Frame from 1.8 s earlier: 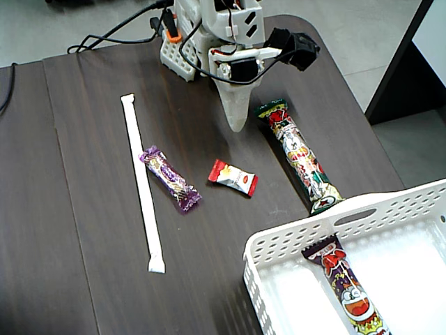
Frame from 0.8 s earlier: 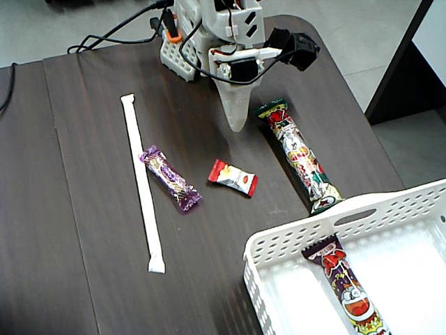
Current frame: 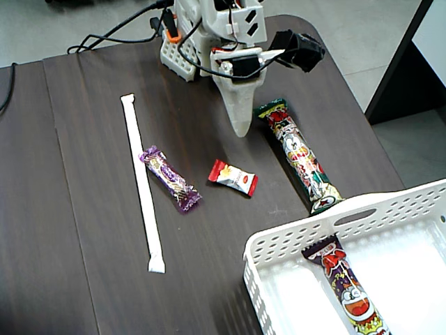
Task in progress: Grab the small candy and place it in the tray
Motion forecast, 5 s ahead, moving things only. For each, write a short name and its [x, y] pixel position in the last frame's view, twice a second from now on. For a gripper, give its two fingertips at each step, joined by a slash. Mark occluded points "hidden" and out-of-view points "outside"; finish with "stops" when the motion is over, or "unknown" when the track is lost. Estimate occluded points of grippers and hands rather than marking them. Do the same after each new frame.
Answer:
white robot gripper: [241, 136]/[240, 132] [233, 128]/[234, 121] [227, 127]/[229, 116] [225, 156]/[232, 140] [222, 186]/[235, 159] [223, 199]/[238, 166] [222, 200]/[237, 168] [220, 201]/[237, 170] [228, 195]/[237, 175] [236, 194]/[242, 179] [234, 189]/[240, 174]

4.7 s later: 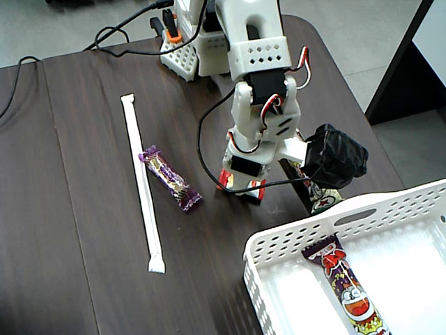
small red and white candy: [241, 185] [236, 176] [298, 172] [354, 190] [401, 244] [429, 259] [398, 301] stops
white robot gripper: [239, 195]/[245, 180] [231, 185]/[236, 170] [292, 181]/[293, 166] [351, 200]/[347, 186] [406, 253]/[398, 239] [437, 268]/[427, 254] [432, 280]/[415, 253] [413, 247]/[404, 234] [369, 196]/[366, 191] [316, 154]/[315, 150] [283, 134]/[283, 130]

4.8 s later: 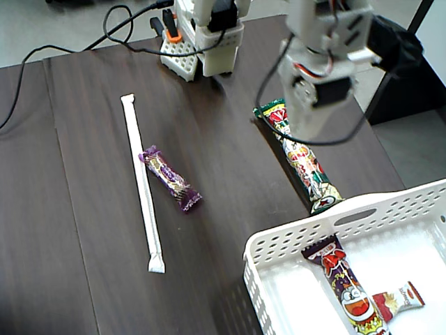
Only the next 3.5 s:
white robot gripper: [299, 143]/[299, 138] [260, 121]/[260, 117] [247, 107]/[247, 104] [244, 116]/[243, 112] [241, 123]/[240, 119] [240, 126]/[239, 123] stops

